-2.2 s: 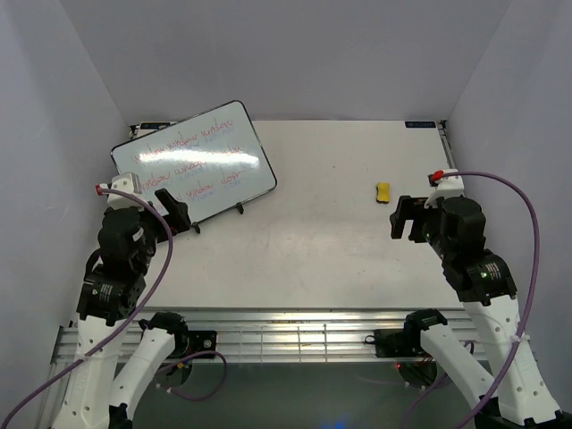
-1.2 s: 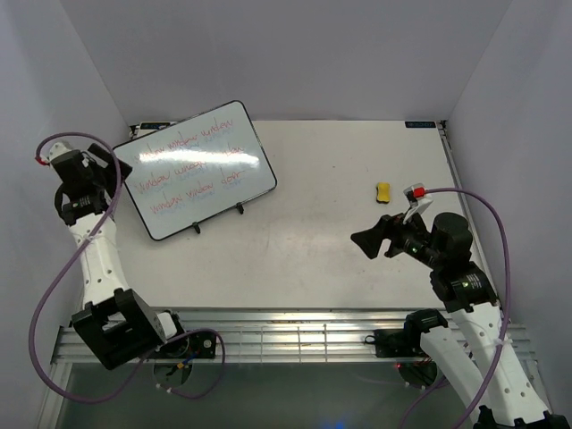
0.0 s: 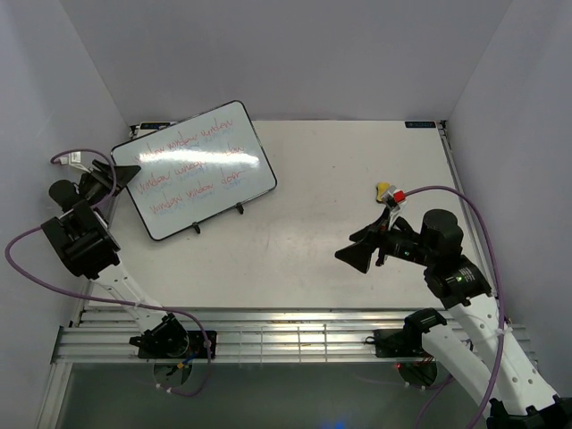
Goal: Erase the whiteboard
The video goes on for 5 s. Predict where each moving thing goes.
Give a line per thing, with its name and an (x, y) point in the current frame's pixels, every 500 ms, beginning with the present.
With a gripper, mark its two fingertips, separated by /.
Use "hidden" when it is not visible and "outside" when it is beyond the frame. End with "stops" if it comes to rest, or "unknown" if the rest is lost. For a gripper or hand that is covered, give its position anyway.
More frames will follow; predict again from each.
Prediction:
black-framed whiteboard: (196, 169) (195, 168) (195, 168) (196, 169) (197, 167) (212, 157) (242, 142) (257, 178) (267, 223) (272, 248) (272, 262)
robot's left gripper: (135, 171)/(138, 166) (137, 171)/(139, 169) (137, 170)/(139, 169) (139, 172)/(140, 172) (141, 160)/(141, 160) (139, 150)/(139, 150) (194, 104)/(194, 104) (218, 141)/(218, 141) (222, 191)/(223, 191) (224, 209)/(224, 208) (225, 223)/(225, 222)
robot's right gripper: (335, 252)/(348, 237) (335, 252)/(348, 236) (335, 252)/(348, 236) (336, 252)/(349, 236) (336, 250)/(350, 234) (336, 250)/(350, 234) (340, 239)/(358, 229) (348, 220)/(373, 217) (372, 207)/(398, 212) (373, 190)/(398, 193) (375, 188)/(394, 189)

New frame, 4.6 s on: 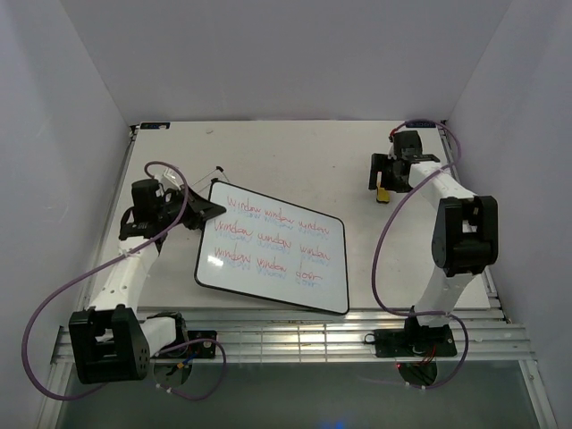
black-framed whiteboard: (272, 249) (273, 264) stops
yellow eraser: (382, 192) (382, 192) (382, 192) (371, 190) (359, 188) (324, 189) (294, 200) (265, 211) (245, 219) (234, 216) (241, 226)
robot's left gripper: (224, 211)/(224, 210) (224, 222)/(225, 222) stops
robot's right gripper: (373, 188)/(397, 191) (375, 191)/(394, 191) (377, 193)/(392, 193) (380, 192)/(390, 192) (380, 192)/(389, 192) (304, 192)/(311, 188) (231, 218)/(237, 212) (231, 220)/(237, 214) (246, 219)/(251, 213) (222, 210)/(227, 204) (247, 236)/(253, 230)

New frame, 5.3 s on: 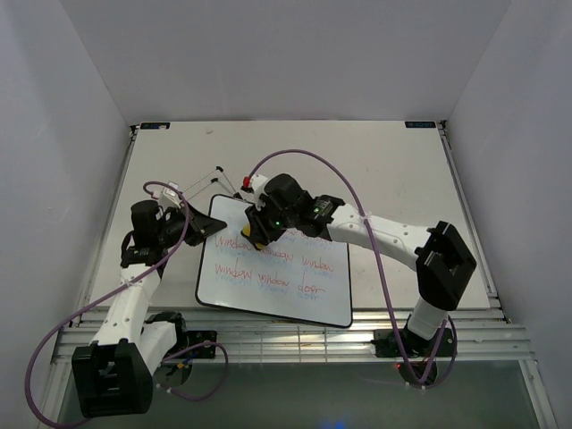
yellow eraser: (253, 238) (225, 215) (272, 223) (258, 212) (255, 214) (315, 235) (282, 228) (262, 230) (329, 234) (310, 226) (283, 215)
robot's right gripper: (250, 238)/(256, 233) (222, 216)/(229, 210) (277, 225)/(283, 221) (248, 210)/(254, 207) (247, 216)/(254, 212) (319, 237)/(326, 236) (266, 228)/(273, 225) (264, 232)/(271, 229) (329, 236)/(336, 236) (322, 230)/(329, 230) (268, 213)/(275, 211)

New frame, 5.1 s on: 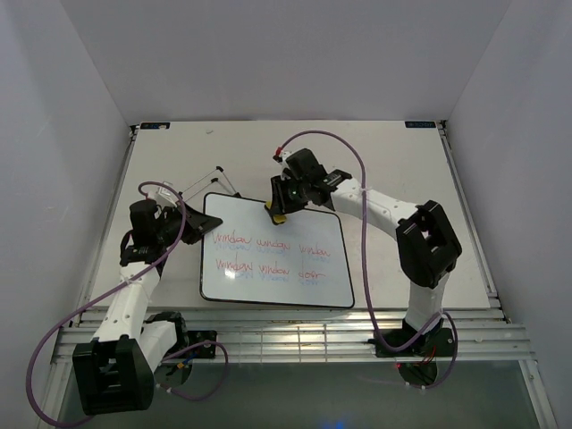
yellow eraser: (275, 212) (280, 224) (274, 235) (278, 244) (304, 250) (325, 252) (295, 254) (325, 257) (314, 255) (256, 247) (234, 240)
robot's right gripper: (272, 214)/(279, 212) (327, 226)/(334, 225) (314, 235)/(321, 234) (244, 249)/(251, 245) (310, 251)/(317, 250) (333, 253)/(340, 253) (284, 255)/(291, 252) (321, 255)/(328, 254) (322, 258)/(329, 258) (238, 244)/(245, 240) (234, 240)/(241, 235)

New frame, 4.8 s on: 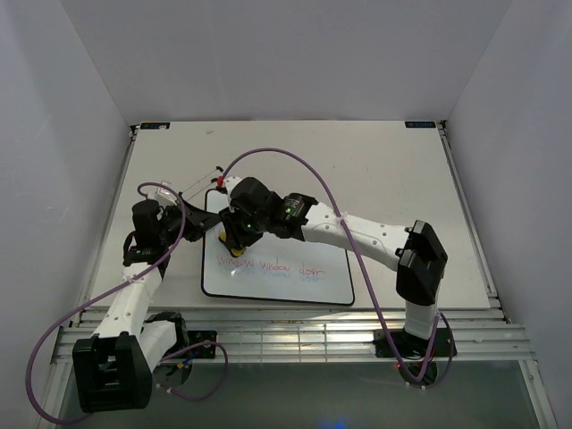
yellow eraser: (231, 244) (239, 233) (225, 240) (223, 238) (228, 233) (235, 241) (244, 266) (223, 270) (216, 269) (283, 246) (271, 269)
robot's right gripper: (228, 245)/(235, 240) (248, 226)/(255, 222) (221, 242)/(227, 236) (218, 237)/(225, 232) (231, 228)/(238, 224) (212, 251)/(219, 244) (244, 267)/(250, 261) (242, 264)/(249, 258) (212, 267)/(218, 260) (280, 247)/(287, 244) (241, 280)/(247, 274)

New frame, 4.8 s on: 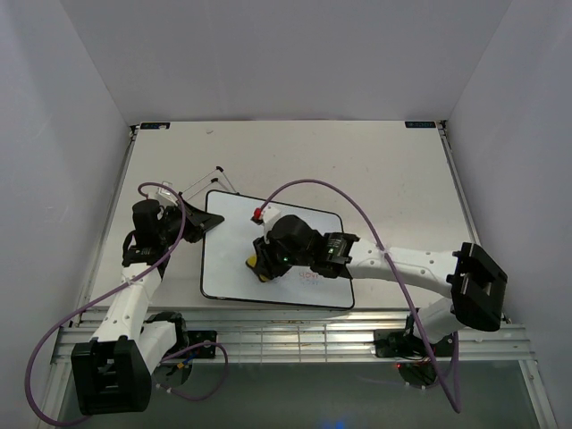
black-framed whiteboard: (274, 250) (275, 249) (275, 248) (273, 247) (271, 247) (267, 242) (263, 241) (263, 243) (262, 239) (259, 228) (258, 195)
yellow eraser: (258, 269) (297, 270) (324, 271) (313, 273) (296, 275) (345, 274) (358, 251) (368, 230) stops
robot's left gripper: (222, 219)/(222, 218) (221, 218)/(222, 218) (221, 216)/(222, 215) (220, 213)/(220, 213) (220, 215)/(220, 214) (213, 211)/(214, 210) (208, 211)/(209, 210) (211, 208)/(212, 207) (212, 202)/(213, 201) (217, 185)/(217, 184) (212, 158)/(212, 157)
robot's right gripper: (255, 270)/(261, 265) (272, 274)/(278, 270) (325, 272)/(332, 271) (307, 273)/(314, 272) (293, 273)/(299, 271) (338, 276)/(345, 277) (353, 239)/(360, 240) (368, 226)/(378, 226) (365, 227)/(378, 227) (364, 219)/(380, 219) (357, 223)/(374, 222)

